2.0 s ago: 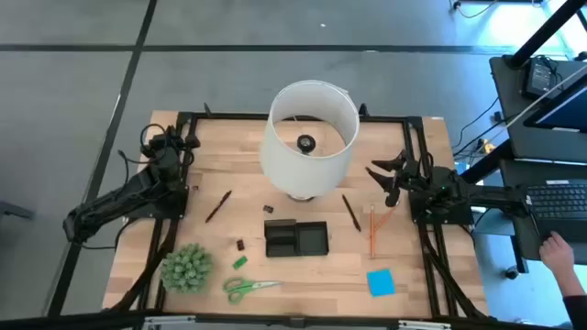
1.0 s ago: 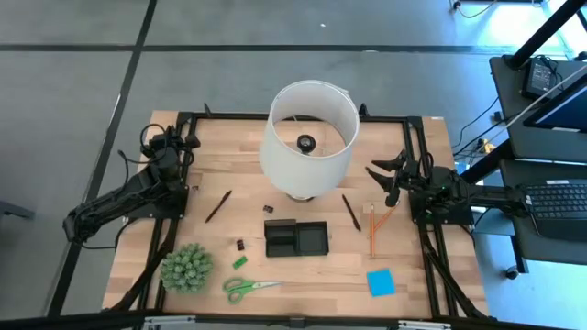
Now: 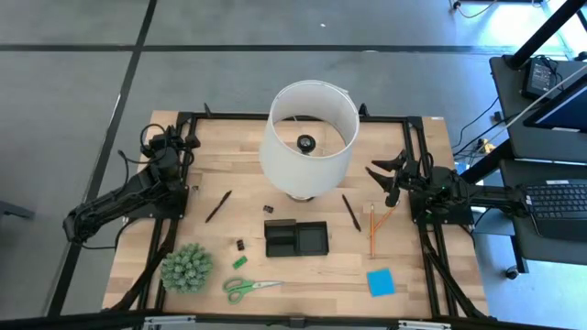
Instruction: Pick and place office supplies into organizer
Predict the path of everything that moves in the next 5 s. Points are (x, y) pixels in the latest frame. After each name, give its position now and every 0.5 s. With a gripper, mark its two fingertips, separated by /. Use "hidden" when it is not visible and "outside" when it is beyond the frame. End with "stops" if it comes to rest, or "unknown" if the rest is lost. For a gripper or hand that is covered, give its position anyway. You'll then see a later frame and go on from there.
robot's left gripper: (171, 126)/(172, 125) (171, 126)/(172, 125) (171, 126)/(172, 125) (171, 126)/(172, 125) (171, 126)/(173, 125) (175, 125)/(177, 125) (182, 126)/(187, 126) (207, 125)/(215, 130) (219, 143)/(227, 150) (204, 169)/(205, 179) (203, 179)/(201, 188)

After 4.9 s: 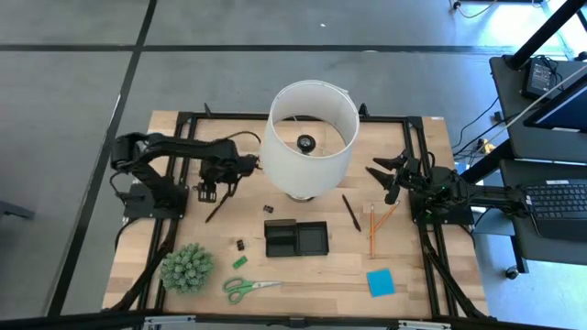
small black binder clip: (194, 188) (194, 188) hidden hidden hidden hidden hidden hidden hidden hidden (227, 199)
robot's left gripper: (203, 177)/(201, 187) (195, 183)/(193, 192) (197, 183)/(194, 192) (198, 186)/(195, 195) (194, 185)/(190, 194) (195, 186)/(192, 194) (198, 188)/(196, 193) (195, 189)/(194, 191) (203, 192)/(203, 193) (209, 189)/(209, 190) (220, 199)/(220, 200)

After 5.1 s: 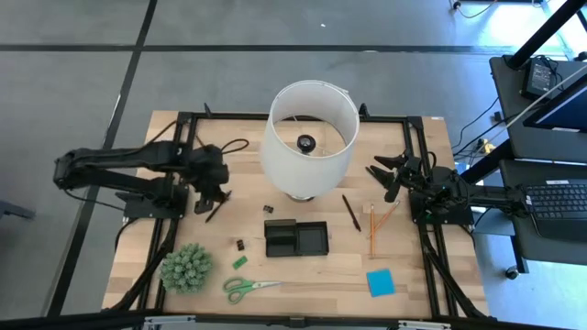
small black binder clip: (227, 199) (245, 213) (264, 239) (280, 262) hidden hidden hidden hidden hidden hidden hidden
robot's left gripper: (225, 201)/(225, 202) (244, 212)/(244, 212) (266, 242)/(266, 242) (282, 263)/(282, 264) (280, 255)/(280, 256) (276, 247)/(276, 248) (273, 248)/(273, 250) (272, 248)/(272, 252) (272, 246)/(272, 251) (271, 250)/(271, 252) (266, 246)/(266, 249)

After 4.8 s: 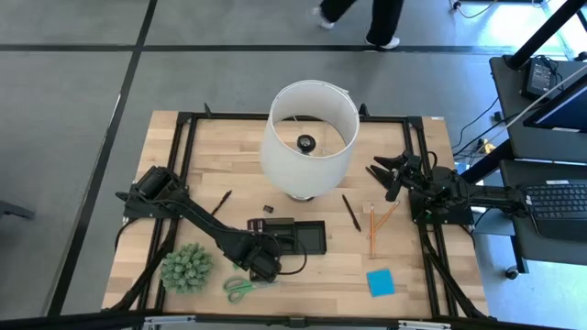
robot's left gripper: (267, 246)/(267, 249) (265, 249)/(265, 253) (245, 253)/(242, 262) (243, 240)/(237, 248) (248, 238)/(242, 245) (245, 240)/(239, 247) (246, 244)/(240, 251) (245, 245)/(241, 249) (243, 242)/(238, 246) (242, 244)/(239, 247) (241, 250)/(240, 250)

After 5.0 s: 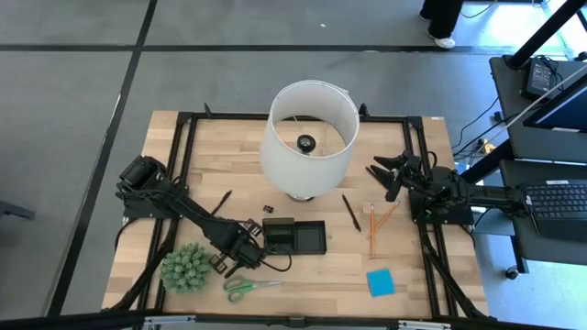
robot's left gripper: (241, 250)/(240, 250) (240, 250)/(240, 250) (247, 251)/(247, 251) (270, 246)/(270, 246) (272, 245)/(272, 245) (270, 248)/(270, 250) (267, 243)/(267, 250) (242, 256)/(244, 264) (240, 255)/(245, 265) (237, 254)/(243, 264) (236, 255)/(240, 262)

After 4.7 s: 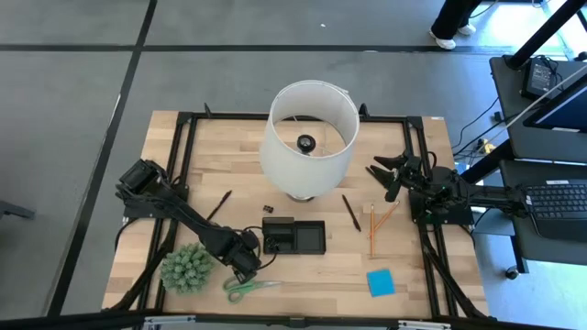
robot's left gripper: (236, 255)/(241, 264) (237, 255)/(240, 260) (243, 255)/(245, 259) (269, 247)/(270, 251) (276, 240)/(277, 245) (276, 239)/(277, 246) (273, 246)/(274, 254) (266, 269)/(267, 277) (267, 276)/(266, 284) (270, 297)/(269, 306) (252, 291)/(251, 300)

